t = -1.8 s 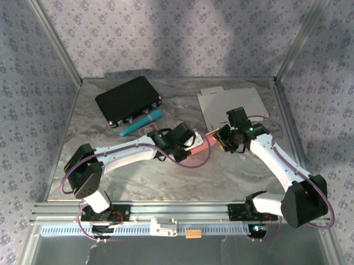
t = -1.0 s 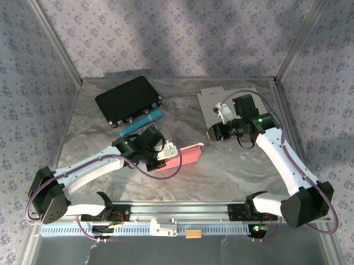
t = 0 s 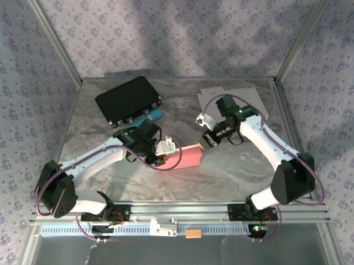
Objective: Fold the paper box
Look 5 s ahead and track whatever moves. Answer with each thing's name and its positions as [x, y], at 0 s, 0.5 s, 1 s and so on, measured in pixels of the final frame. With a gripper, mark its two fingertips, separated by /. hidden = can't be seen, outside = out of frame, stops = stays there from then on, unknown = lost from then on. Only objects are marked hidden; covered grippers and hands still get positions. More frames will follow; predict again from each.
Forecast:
robot's left gripper: [163, 157]/[164, 162] [163, 158]/[164, 163] [164, 158]/[164, 162] [164, 158]/[165, 162] [164, 158]/[165, 162] [164, 158]/[165, 162] [164, 157]/[165, 162] [166, 155]/[168, 159] [166, 155]/[168, 159] [166, 155]/[168, 159] [161, 149]/[166, 156]

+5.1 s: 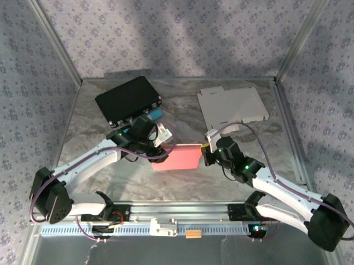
robot's left gripper: [160, 148]/[166, 156] [160, 149]/[168, 158] [156, 143]/[170, 156] [147, 140]/[159, 145] [145, 153]/[155, 156] [148, 153]/[154, 155] [150, 153]/[154, 154] [153, 153]/[153, 153] [155, 153]/[155, 153] [156, 152]/[157, 152] [158, 150]/[158, 150]

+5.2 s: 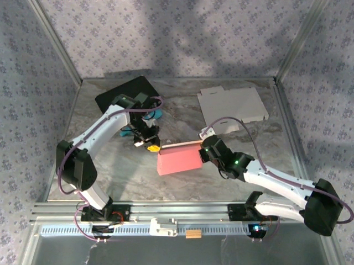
robot's right gripper: [204, 144]/[204, 144] [204, 143]/[204, 143] [204, 142]/[204, 142] [205, 141]/[205, 141] [204, 140]/[204, 140] [203, 138]/[204, 137] stops

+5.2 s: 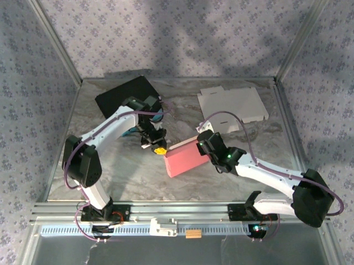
robot's right gripper: [204, 137]/[204, 136] [204, 137]/[204, 137] [208, 141]/[208, 141] [207, 143]/[215, 141] [210, 143]/[220, 146] [213, 141]/[218, 152] [211, 143]/[215, 153] [211, 144]/[215, 145] [213, 148]/[217, 147] [213, 145]/[216, 145] [215, 144]/[215, 144]

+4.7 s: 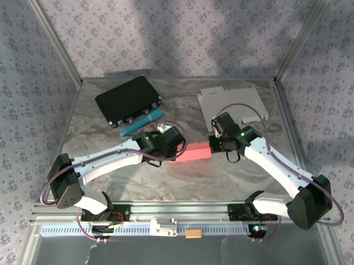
robot's left gripper: [168, 151]/[168, 151] [168, 151]/[169, 151] [169, 151]/[169, 151] [169, 151]/[169, 151] [169, 150]/[169, 151] [169, 150]/[170, 150] [163, 152]/[172, 153] [162, 146]/[172, 142] [168, 151]/[173, 147] [170, 150]/[172, 149] [172, 149]/[173, 148]
robot's right gripper: [213, 145]/[215, 145] [215, 144]/[215, 144] [215, 144]/[216, 144] [209, 144]/[219, 147] [212, 135]/[215, 148] [213, 141]/[215, 150] stops

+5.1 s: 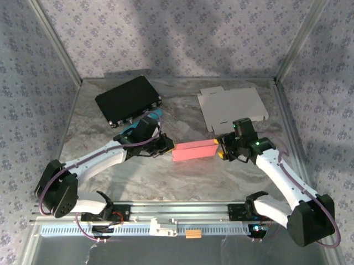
pink paper box: [195, 150] [195, 150] [196, 149] [182, 142] [176, 136] [173, 132] stops
robot's left gripper: [172, 148]/[174, 148] [173, 149]/[175, 148] [173, 158]/[176, 158] [161, 165]/[168, 164] [150, 144]/[157, 140] [153, 147]/[159, 143] [167, 138]/[173, 134] [200, 117]/[204, 115] [211, 121]/[215, 119] [210, 124]/[214, 122] [208, 112]/[214, 109]
robot's right gripper: [216, 142]/[219, 152] [211, 138]/[215, 152] [221, 151]/[227, 166] [219, 148]/[226, 158] [182, 142]/[191, 149] [179, 118]/[187, 125] [238, 116]/[245, 125] [239, 124]/[245, 132] [234, 123]/[239, 130] [232, 123]/[235, 128] [233, 118]/[234, 118]

